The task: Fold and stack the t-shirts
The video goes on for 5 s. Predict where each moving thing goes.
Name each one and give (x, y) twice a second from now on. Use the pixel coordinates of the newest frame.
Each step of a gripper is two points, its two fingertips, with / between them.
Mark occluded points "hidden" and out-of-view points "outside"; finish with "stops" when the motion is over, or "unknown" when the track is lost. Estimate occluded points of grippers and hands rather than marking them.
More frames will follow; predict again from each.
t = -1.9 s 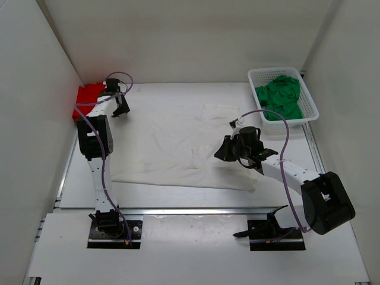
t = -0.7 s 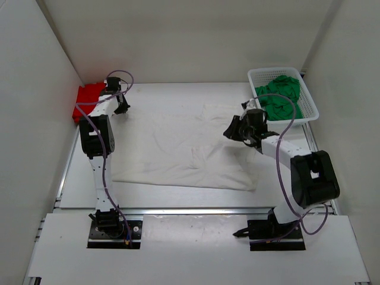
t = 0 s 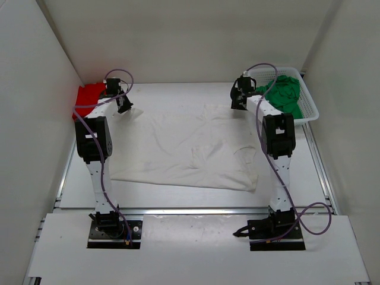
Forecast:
white t-shirt: (183, 148) (183, 148) (183, 148) (183, 148) (182, 147) (179, 152) (178, 159) (181, 163) stops
robot's left gripper: (129, 108)/(129, 107) (130, 109)/(130, 109) (130, 108)/(130, 108) (130, 108)/(131, 108) (128, 106)/(128, 106) (123, 112)/(123, 112) (120, 118)/(120, 117) (116, 130)/(117, 130) (109, 136)/(111, 133) (132, 132)/(135, 130) (161, 148)/(163, 147)
robot's right gripper: (235, 106)/(240, 107) (234, 103)/(239, 103) (236, 106)/(241, 107) (236, 105)/(236, 105) (235, 102)/(235, 102) (235, 127)/(235, 127) (246, 143)/(246, 143) (248, 171)/(248, 171) (244, 174)/(247, 174) (223, 149)/(229, 150) (220, 147)/(222, 147)

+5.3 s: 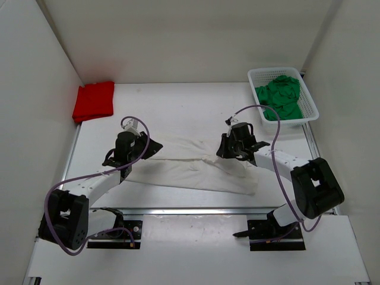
white t-shirt: (181, 164) (181, 164) (183, 166) (183, 166) (183, 166) (183, 167) (166, 135) (164, 131) (166, 131) (185, 141) (203, 142)
robot's left gripper: (160, 146)/(162, 145) (162, 144)/(165, 143) (166, 145)/(168, 144) (181, 152)/(183, 150) (167, 149)/(169, 147) (171, 136)/(173, 134) (162, 140)/(165, 138) (163, 146)/(163, 146) (158, 142)/(159, 142) (166, 153)/(169, 153) (168, 190)/(176, 190)
robot's right gripper: (217, 153)/(217, 153) (212, 169)/(212, 169) (210, 175)/(215, 175) (236, 174)/(236, 174) (240, 186)/(240, 186) (230, 169)/(230, 169) (204, 106)/(204, 106) (187, 136)/(187, 136) (165, 157)/(169, 157) (208, 154)/(209, 154) (225, 179)/(231, 180)

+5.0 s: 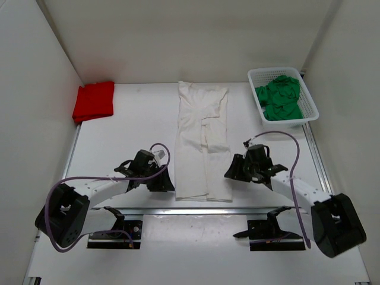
white t-shirt: (203, 142) (203, 142) (201, 147) (203, 135) (203, 130) (202, 128) (201, 130) (194, 148) (196, 152) stops
robot's left gripper: (167, 189)/(175, 189) (179, 195)/(181, 195) (174, 199)/(174, 199) (177, 152)/(177, 152) (180, 136)/(180, 136) (172, 129)/(177, 126) (184, 158)/(187, 156) (173, 185)/(176, 183) (164, 179)/(170, 177) (166, 195)/(171, 193) (166, 199)/(166, 199)
robot's right gripper: (225, 175)/(231, 177) (227, 197)/(230, 198) (224, 211)/(224, 211) (234, 153)/(234, 153) (230, 131)/(230, 131) (227, 126)/(233, 128) (216, 160)/(216, 160) (212, 189)/(212, 189) (221, 184)/(225, 184) (224, 195)/(227, 196) (222, 202)/(222, 202)

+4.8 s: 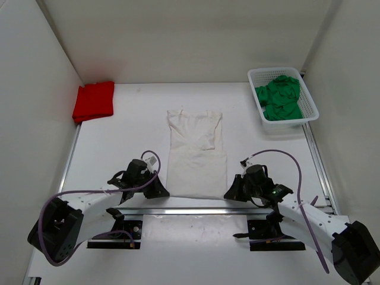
white t-shirt: (197, 155) (196, 150) (199, 136) (193, 130) (193, 128) (205, 119) (171, 99) (120, 94) (106, 105) stops
robot's left gripper: (169, 194)/(169, 194) (167, 169)/(167, 169) (171, 118)/(171, 118) (152, 109)/(162, 102) (161, 140)/(171, 132) (184, 124)/(184, 124) (172, 76)/(173, 75) (99, 120)/(96, 104) (137, 107)/(144, 94) (206, 184)/(219, 188) (199, 180)/(212, 185)
robot's right gripper: (224, 197)/(224, 197) (225, 174)/(225, 174) (225, 110)/(225, 110) (219, 99)/(226, 102) (213, 134)/(221, 135) (218, 151)/(226, 152) (222, 158)/(230, 159) (217, 163)/(224, 164) (225, 145)/(225, 145) (278, 96)/(279, 96) (276, 102)/(284, 104)

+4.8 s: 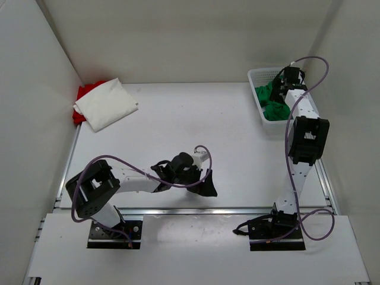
green t-shirt: (279, 100) (278, 99) (278, 93) (225, 108) (208, 185) (197, 165) (196, 149) (192, 135) (192, 148) (193, 150) (196, 141)
robot's left gripper: (204, 189)/(217, 194) (199, 182)/(212, 186) (196, 177)/(209, 178) (155, 152)/(162, 142) (154, 149)/(165, 141) (168, 171)/(183, 170) (183, 174)/(183, 174) (151, 103)/(151, 103) (150, 132)/(150, 132) (152, 123)/(161, 123) (145, 159)/(156, 155)
robot's right gripper: (275, 99)/(281, 101) (278, 102)/(278, 102) (289, 57)/(289, 57) (255, 36)/(255, 36) (214, 123)/(214, 123) (215, 101)/(215, 101) (229, 112)/(229, 112) (241, 106)/(241, 106) (240, 146)/(240, 146) (235, 122)/(235, 122) (240, 150)/(243, 151)

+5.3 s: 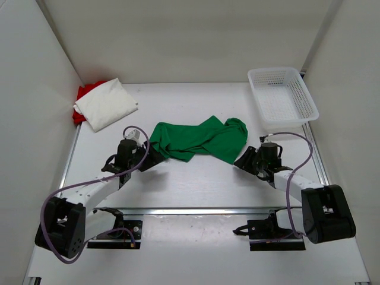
green t-shirt: (196, 141) (196, 141) (196, 141) (196, 144) (195, 147) (195, 155) (191, 143) (186, 72) (196, 122) (196, 133) (196, 135)
robot's left gripper: (155, 162)/(165, 157) (161, 158)/(168, 153) (166, 151)/(169, 150) (162, 152)/(170, 150) (167, 150)/(167, 150) (159, 179)/(159, 179) (161, 88)/(161, 88) (111, 37)/(111, 37) (132, 156)/(138, 152) (130, 165)/(134, 163) (126, 179)/(131, 172)
robot's right gripper: (235, 163)/(239, 165) (230, 159)/(236, 160) (235, 159)/(235, 159) (230, 161)/(234, 161) (235, 162)/(235, 162) (250, 165)/(250, 165) (236, 87)/(236, 87) (270, 34)/(270, 34) (245, 171)/(245, 171) stops

